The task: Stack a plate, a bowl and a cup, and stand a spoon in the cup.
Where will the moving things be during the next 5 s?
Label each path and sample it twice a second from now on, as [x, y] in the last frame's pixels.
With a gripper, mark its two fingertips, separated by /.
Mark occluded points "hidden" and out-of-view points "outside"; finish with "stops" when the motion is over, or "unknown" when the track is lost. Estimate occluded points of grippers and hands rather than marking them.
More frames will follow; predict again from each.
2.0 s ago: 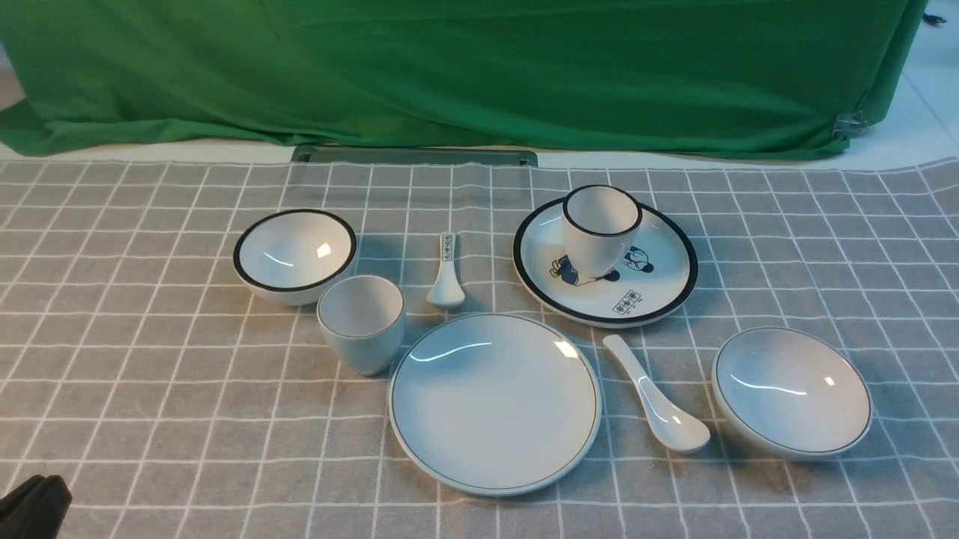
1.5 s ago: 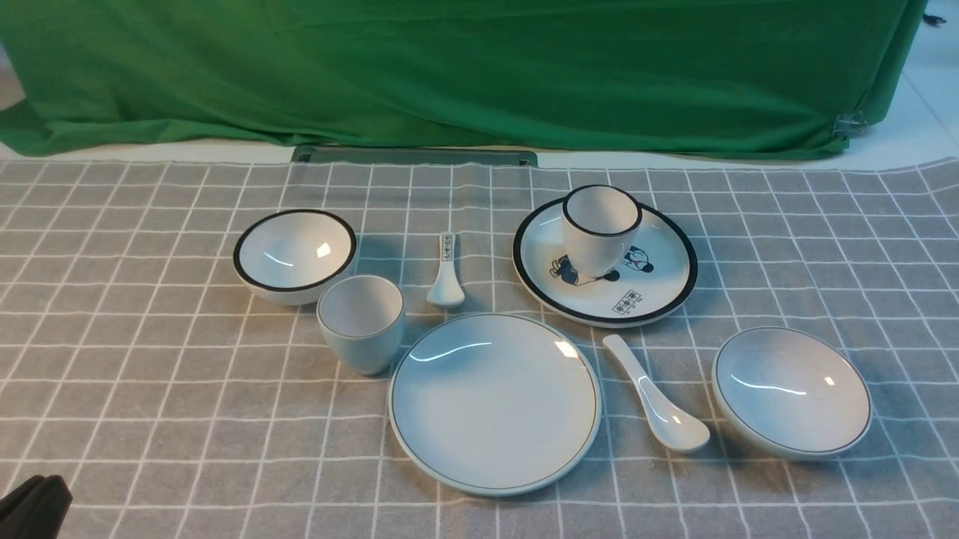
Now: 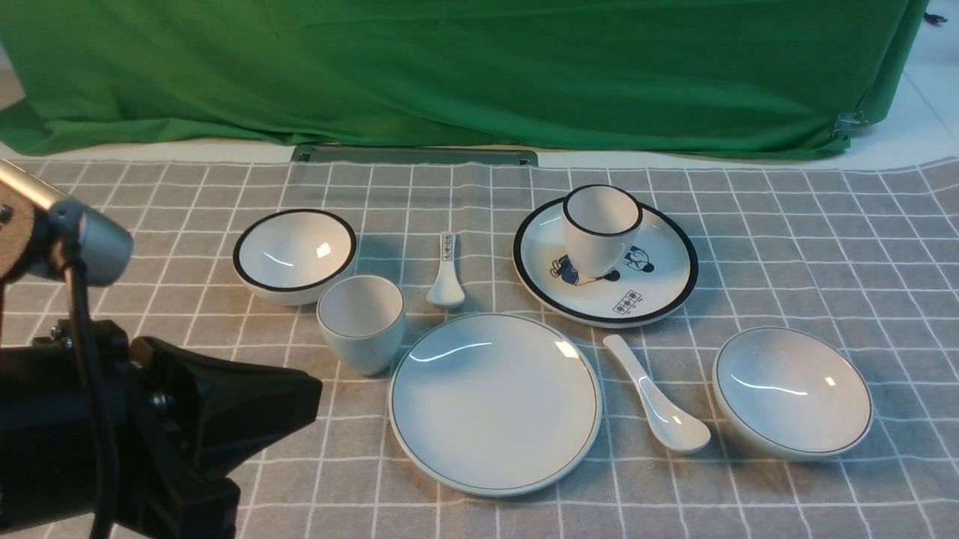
white bowl with thin rim line: [791, 392] [791, 392] [791, 392] [795, 390] [780, 380] [679, 363] [600, 373] [520, 384] [489, 388] stops
plain white ceramic spoon: [659, 397] [660, 397] [662, 397] [669, 396] [682, 393] stops
robot's left gripper: [304, 395]/[306, 396] [290, 407]/[292, 409] [287, 418]/[289, 420] [286, 423]/[288, 425] [285, 447]/[287, 449] [279, 444]/[281, 446] [279, 446]/[281, 448] [278, 446]/[280, 448] [269, 393]/[271, 395] [344, 322]/[352, 329] [350, 319]/[379, 353]
robot's right gripper: outside [863, 391]/[874, 387] [721, 378]/[760, 353] [691, 435]/[725, 407] [729, 396]/[736, 389] [545, 381]/[552, 371] [421, 405]/[428, 396] [416, 425]/[442, 390] [482, 344]/[501, 320] [692, 369]/[702, 357] [791, 415]/[802, 403]

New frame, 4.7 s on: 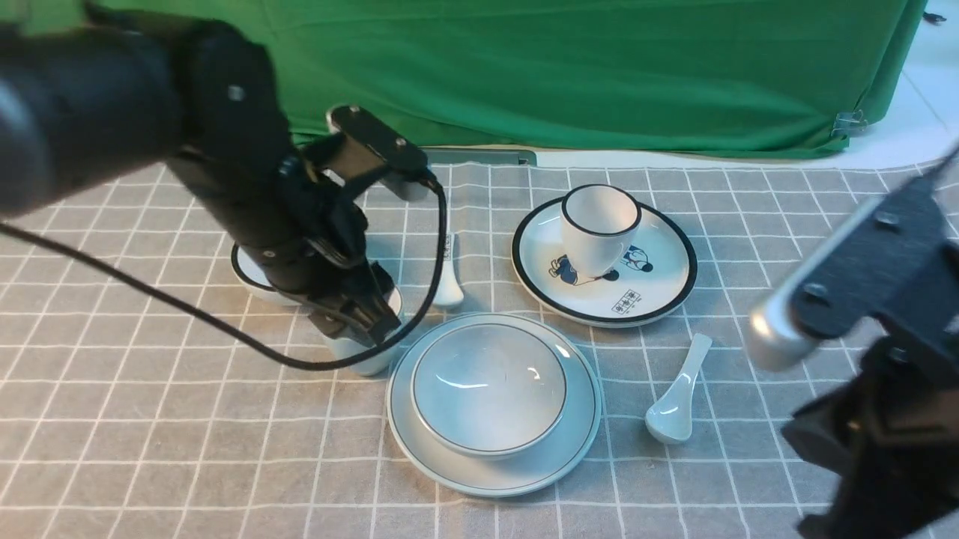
white cup with thin rim line: [361, 323] [358, 324] [419, 304] [487, 354] [485, 356] [486, 357] [491, 360] stops
robot's left gripper: [349, 308]/[373, 332] [363, 339]/[385, 367] [420, 299]/[422, 301] [510, 384]/[512, 387] [505, 373]/[507, 376] [507, 380]/[508, 382] [499, 383]/[505, 394] [521, 282]/[550, 319] [334, 212]/[334, 212] [223, 401]/[223, 401] [225, 421]/[226, 423]
robot's right gripper: [750, 399]/[760, 387] [792, 415]/[803, 403] [818, 418]/[829, 407] [874, 412]/[886, 400] [878, 411]/[890, 400] [877, 413]/[892, 399] [856, 423]/[907, 384] [762, 349]/[831, 332] [677, 337]/[730, 340] [650, 350]/[699, 353] [671, 360]/[687, 358]

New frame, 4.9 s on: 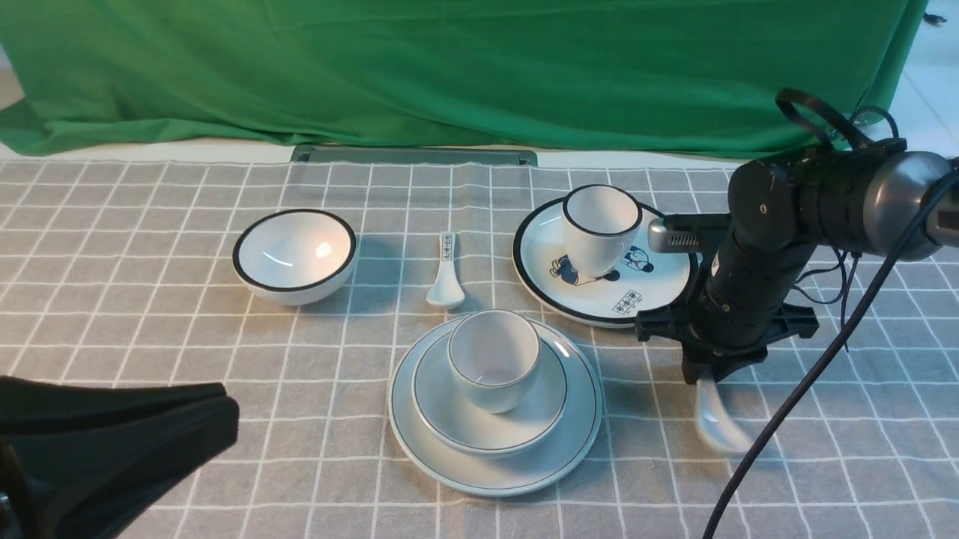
plain white ceramic spoon: [715, 398] [606, 321] [504, 277] [485, 308] [482, 323] stops
robot's left gripper: [224, 409]/[225, 410] [225, 424]/[226, 426] [221, 413]/[222, 415] [221, 413]/[222, 414] [217, 411]/[218, 413] [171, 428]/[172, 429] [213, 496]/[214, 497] [218, 506]/[219, 507] stops
robot's right gripper: [665, 357]/[689, 356] [618, 266]/[636, 261] [466, 211]/[484, 201] [458, 242]/[478, 230] [455, 236]/[486, 218] [630, 385]/[636, 379] [669, 405]/[678, 396] outside outside stops

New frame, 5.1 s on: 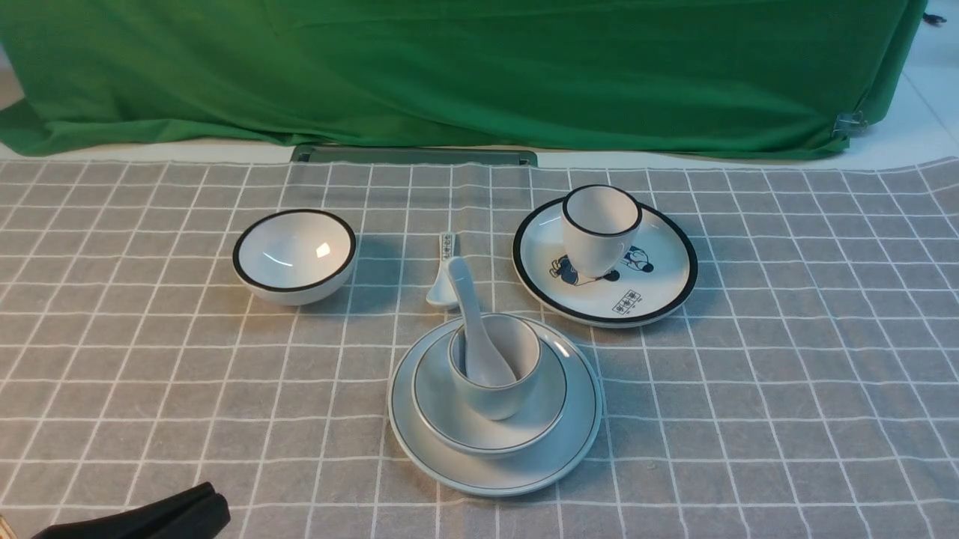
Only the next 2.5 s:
robot's left gripper: [217, 506]/[219, 507] [165, 450]/[167, 451] [27, 492]/[29, 492] [19, 493]/[21, 493] stops

